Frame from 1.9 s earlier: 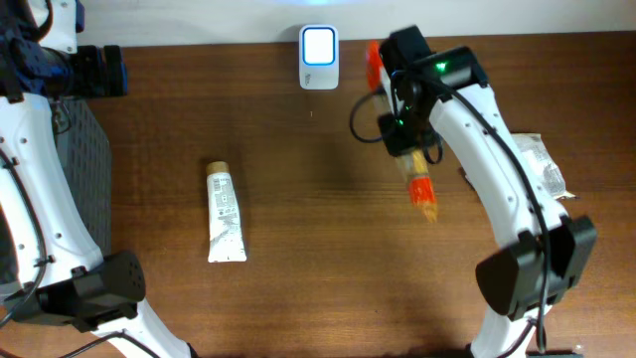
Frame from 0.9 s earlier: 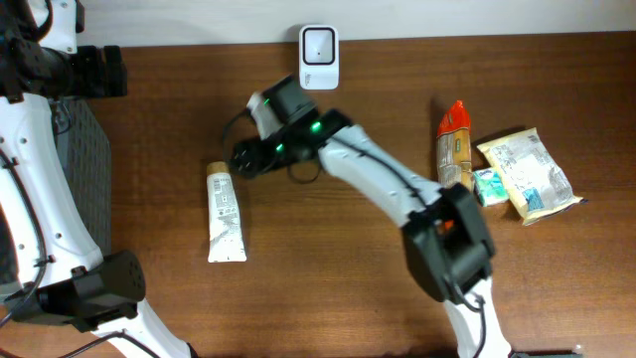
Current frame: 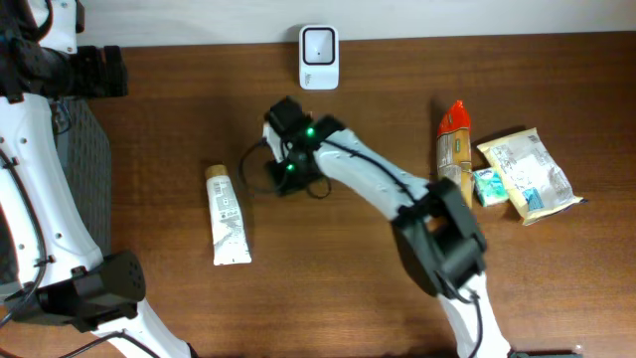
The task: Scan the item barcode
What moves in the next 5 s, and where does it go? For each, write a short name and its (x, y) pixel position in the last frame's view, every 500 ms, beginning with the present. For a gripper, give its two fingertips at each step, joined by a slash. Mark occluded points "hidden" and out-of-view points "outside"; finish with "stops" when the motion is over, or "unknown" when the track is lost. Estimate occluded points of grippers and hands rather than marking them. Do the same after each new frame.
white tube with gold cap: (228, 216) (228, 216) (268, 196) (308, 176) hidden hidden hidden (314, 194) (317, 195) (319, 196) (323, 195)
robot's right gripper: (277, 189)/(277, 189) (219, 244)/(241, 226) (232, 229)/(232, 229) (325, 181)/(325, 181) (292, 217)/(308, 196) (296, 197)/(311, 165) (313, 173)/(313, 173) (316, 180)/(317, 179) (327, 186)/(346, 175) (323, 216)/(340, 185) (323, 230)/(333, 206)

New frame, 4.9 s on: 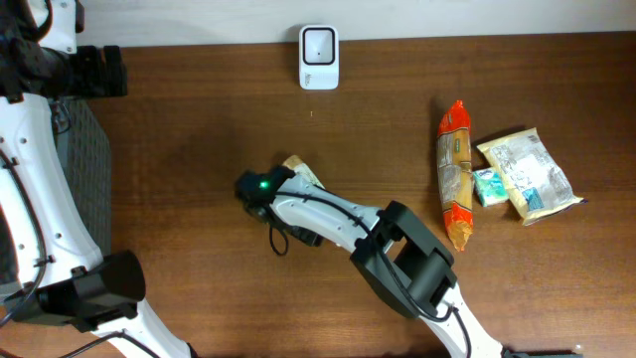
white tube with gold cap: (321, 196) (330, 193) (281, 217) (291, 215) (297, 215) (291, 216) (286, 213) (296, 180) (324, 97) (337, 40) (348, 48)
robot's right gripper: (325, 230)/(336, 205) (336, 201)/(336, 201) (279, 224)/(279, 224) (303, 219)/(315, 217) (294, 221)/(321, 207) (275, 220)/(301, 214) (282, 215)/(291, 214) (286, 158)/(286, 158) (322, 99)/(322, 99) (340, 39)/(340, 38) (340, 38)/(340, 38)

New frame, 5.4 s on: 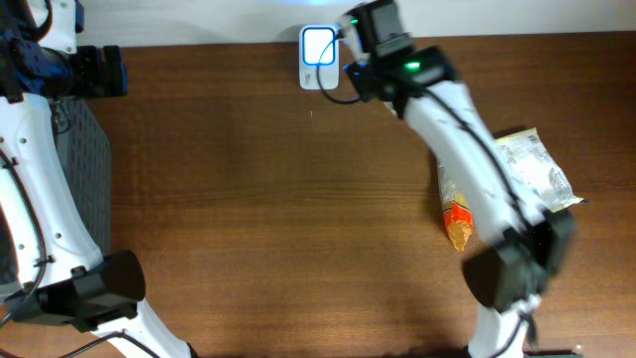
white tube with gold cap: (378, 72) (423, 169) (431, 187) stops
robot's left gripper: (65, 79)/(125, 73) (65, 79)/(125, 73) (65, 79)/(125, 73) (65, 79)/(125, 73) (65, 79)/(126, 73) (65, 79)/(126, 73) (109, 135)/(170, 134) (133, 212)/(194, 212) (146, 225)/(203, 227) stops
robot's right gripper: (374, 64)/(375, 64) (429, 175)/(434, 175) (465, 117)/(533, 118) (536, 163)/(610, 179) (467, 205)/(518, 207) (457, 213)/(505, 215) stops

